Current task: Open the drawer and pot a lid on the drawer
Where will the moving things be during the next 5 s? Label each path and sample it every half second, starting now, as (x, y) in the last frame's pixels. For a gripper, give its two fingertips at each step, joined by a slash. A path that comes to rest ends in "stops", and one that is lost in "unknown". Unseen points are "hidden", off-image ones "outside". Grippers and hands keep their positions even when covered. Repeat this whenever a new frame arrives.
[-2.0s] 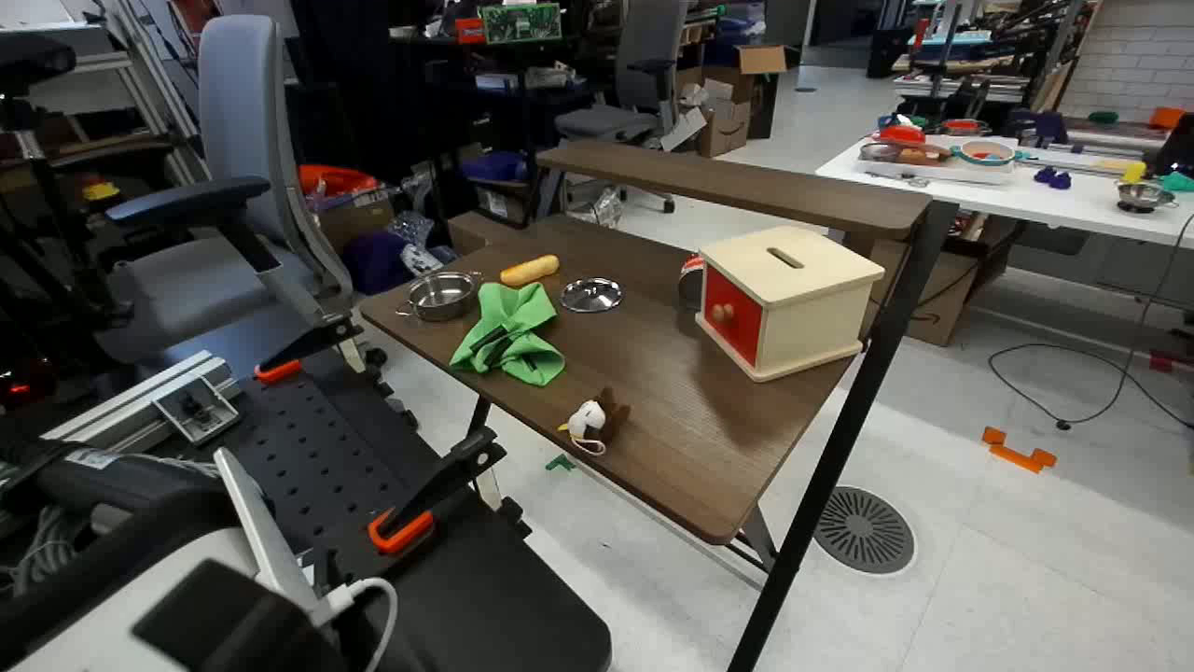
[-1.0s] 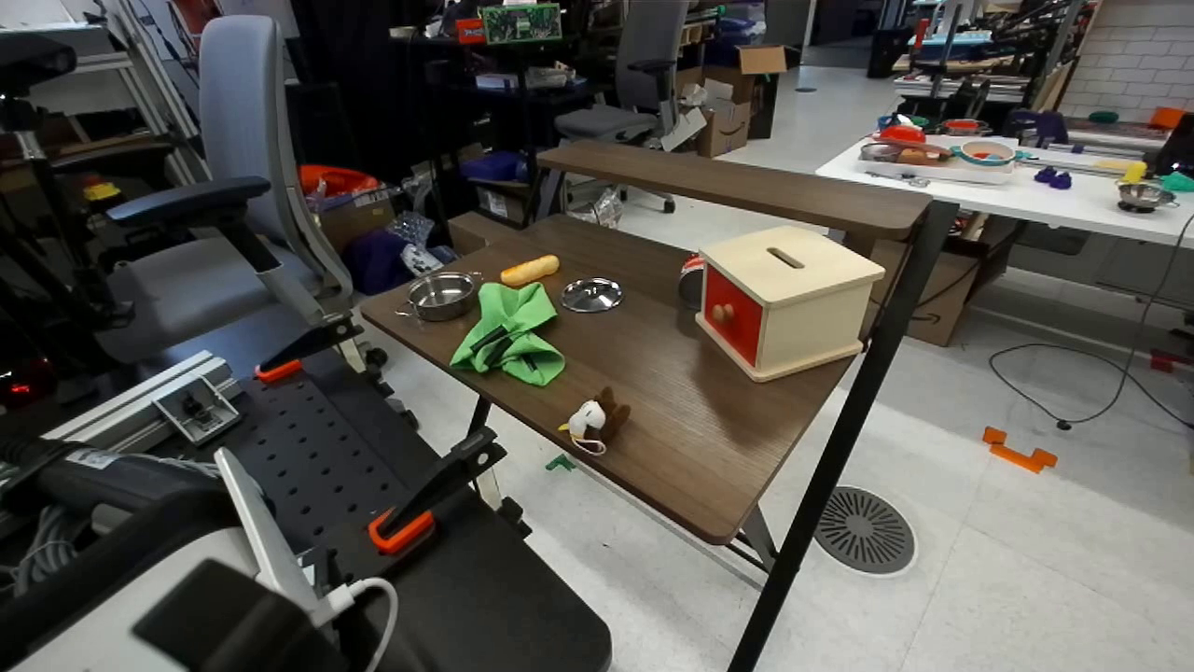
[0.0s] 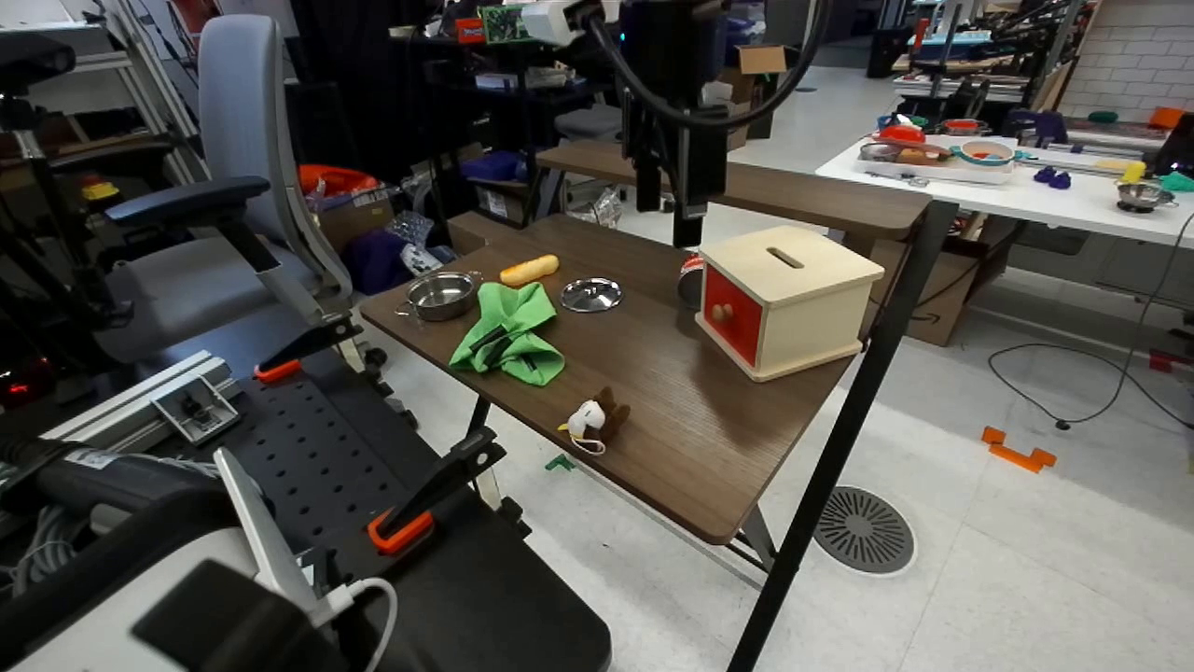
gripper: (688, 246)/(652, 214) (701, 285)/(668, 248) (708, 308)/(675, 269) (715, 317)/(683, 280) (734, 334)/(699, 297) (735, 336)/(700, 301) (729, 335)/(701, 308) (725, 329)/(711, 317) (738, 331)/(717, 315) (728, 325)/(717, 317) (717, 328)/(707, 320)

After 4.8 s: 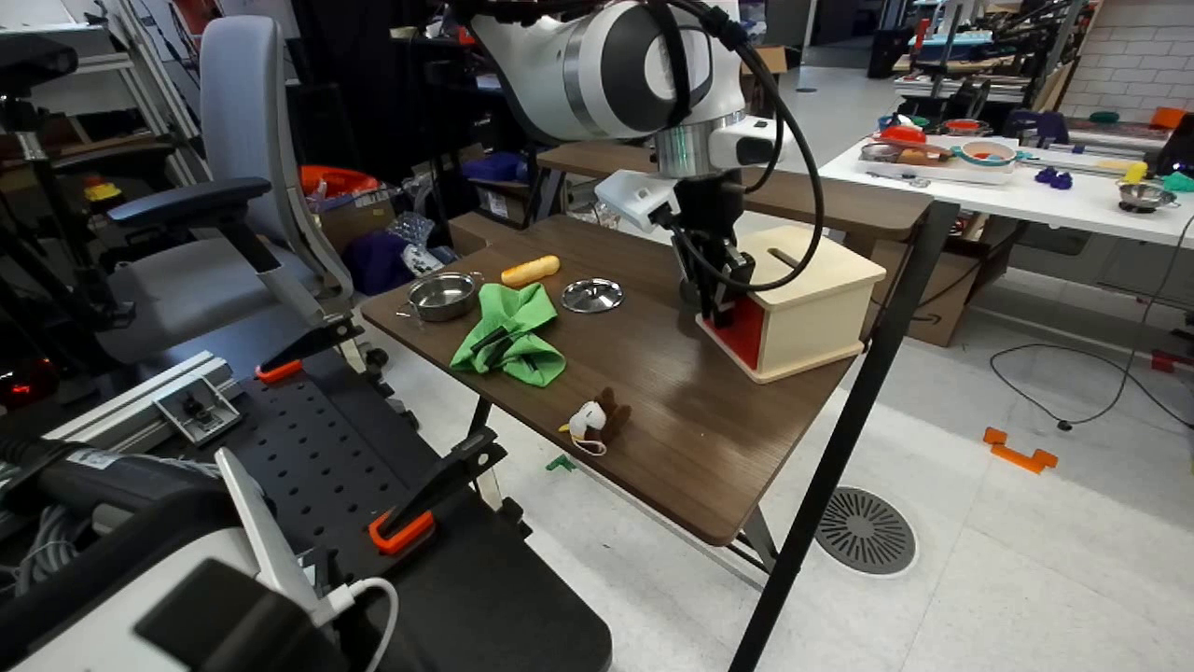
wooden drawer with red front: (774, 302) (759, 308) (733, 316) (720, 320) stops
gripper: (724, 326)/(714, 318) (705, 332)/(695, 324) (677, 341)/(667, 333) (648, 378)/(631, 364) (634, 391)/(606, 367) (619, 299)/(593, 280) (619, 280)/(593, 260) (632, 280)/(606, 260) (636, 279)/(614, 255) (612, 273)/(588, 253) (614, 279)/(591, 259)

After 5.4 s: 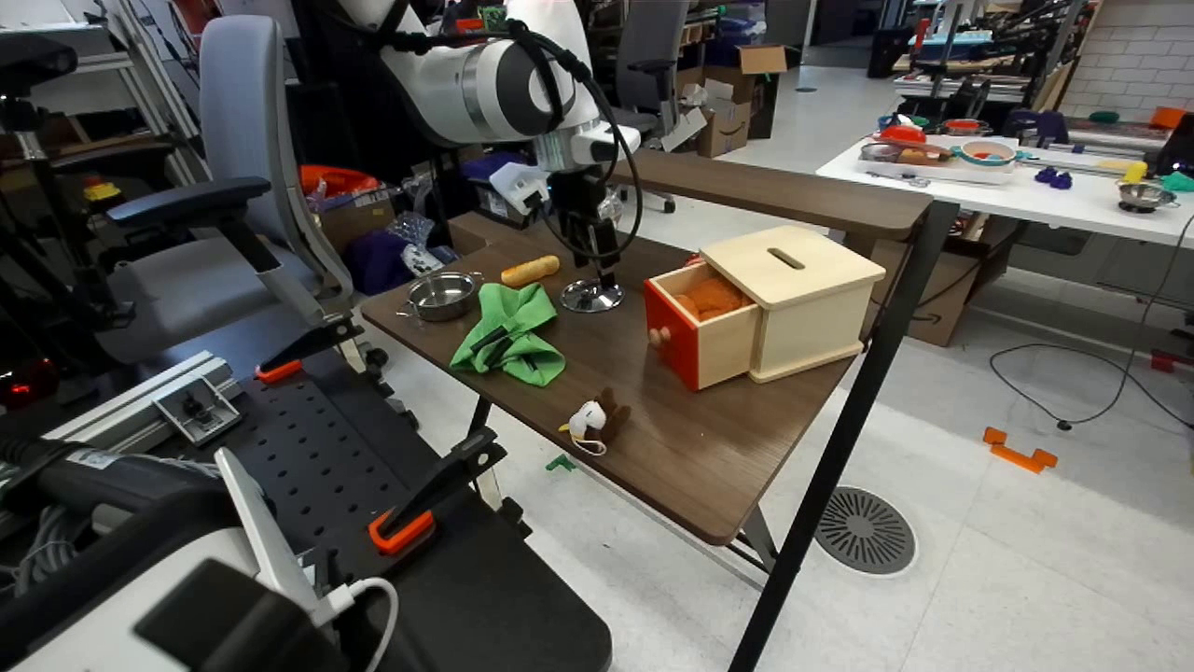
round silver pot lid: (591, 295) (591, 295) (591, 295) (593, 295) (593, 282) (546, 276) (499, 270) (474, 269) (455, 270) (447, 277) (444, 286)
gripper: (608, 286)/(585, 267) (607, 293)/(584, 275) (603, 296)/(589, 285) (601, 294)/(596, 290) (600, 279)/(595, 275) (563, 245)/(556, 242) (505, 262)/(497, 260) (484, 262)/(475, 260) (461, 262)/(451, 260) (457, 270)/(448, 269) (453, 278)/(443, 276)

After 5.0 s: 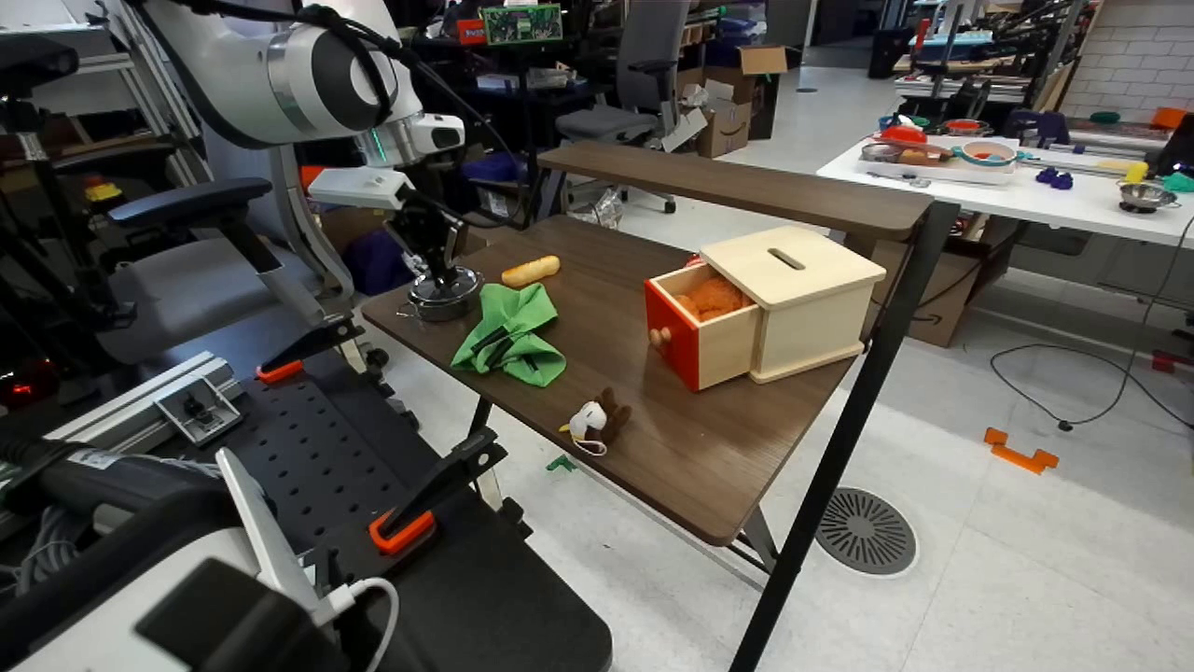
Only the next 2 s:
gripper: (453, 278)/(443, 276) (452, 282)/(442, 281) (448, 282)/(439, 280) (456, 285)/(429, 281) (471, 244)/(427, 238)

